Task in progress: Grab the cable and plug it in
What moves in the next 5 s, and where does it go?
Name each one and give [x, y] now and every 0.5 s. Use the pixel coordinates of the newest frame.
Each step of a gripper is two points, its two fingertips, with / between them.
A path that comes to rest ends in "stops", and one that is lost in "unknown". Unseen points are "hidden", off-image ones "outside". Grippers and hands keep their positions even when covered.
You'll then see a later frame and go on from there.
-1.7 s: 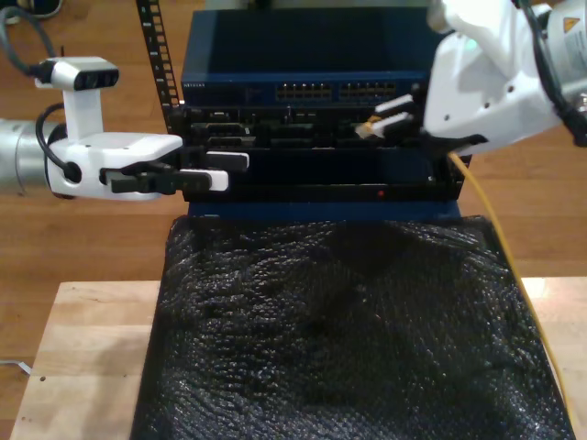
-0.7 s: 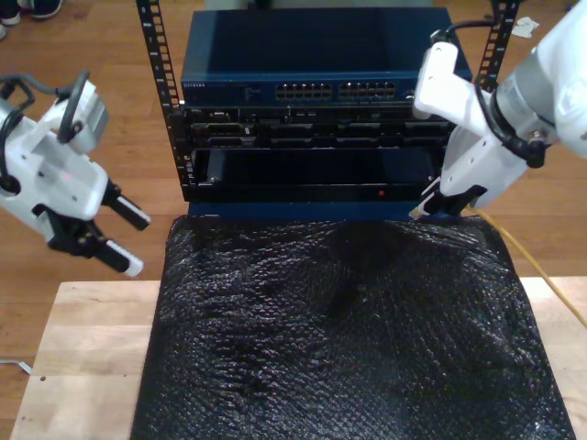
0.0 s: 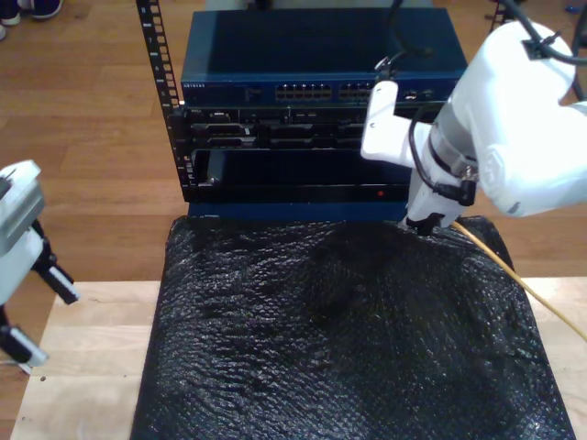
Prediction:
yellow ethernet cable: [502, 264] [500, 271] [499, 278] [498, 284] [498, 280] [498, 277] [498, 276] [499, 280] [501, 276] [503, 269] [501, 267]
robot's left gripper: [69, 295]/[38, 350] outside outside outside outside outside outside stops
robot's right gripper: [421, 218]/[422, 211] [422, 228]/[423, 221] [422, 238]/[423, 231] [423, 252]/[424, 245] [424, 255]/[425, 249] [423, 257]/[424, 251] [418, 227]/[418, 220] [402, 234]/[402, 226] [404, 183]/[404, 175] [404, 149]/[405, 141] [402, 136]/[404, 129]

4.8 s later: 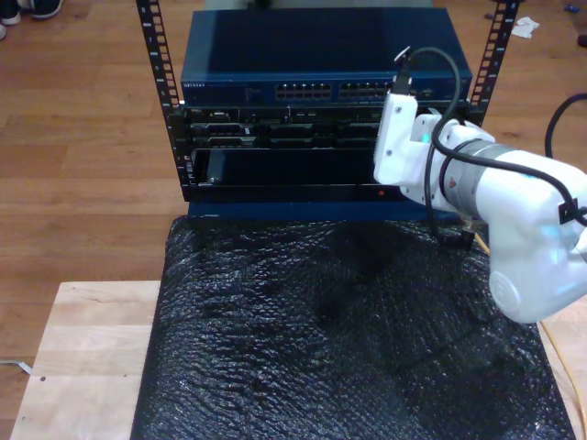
yellow ethernet cable: [504, 272] [497, 258] [489, 244] [486, 238] [487, 235] [489, 230] stops
robot's right gripper: [403, 148]/[405, 140] [394, 121]/[395, 114] [383, 125]/[383, 118] [365, 132]/[364, 125] [361, 115]/[361, 108] [391, 111]/[392, 105] [384, 106]/[385, 100] [401, 99]/[402, 93] [403, 101]/[404, 96] [399, 104]/[400, 99] [399, 104]/[400, 99]

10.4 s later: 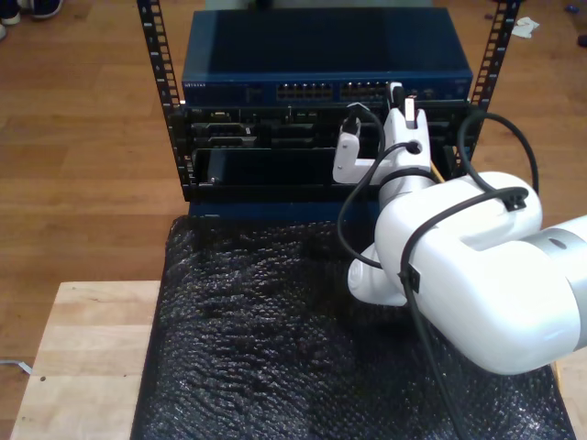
robot's right gripper: [406, 95]/[407, 90] [405, 92]/[406, 87] [399, 102]/[402, 88] [393, 119]/[398, 98] [402, 136]/[408, 100] [447, 140]/[452, 91] [551, 183]/[543, 127] outside outside outside outside

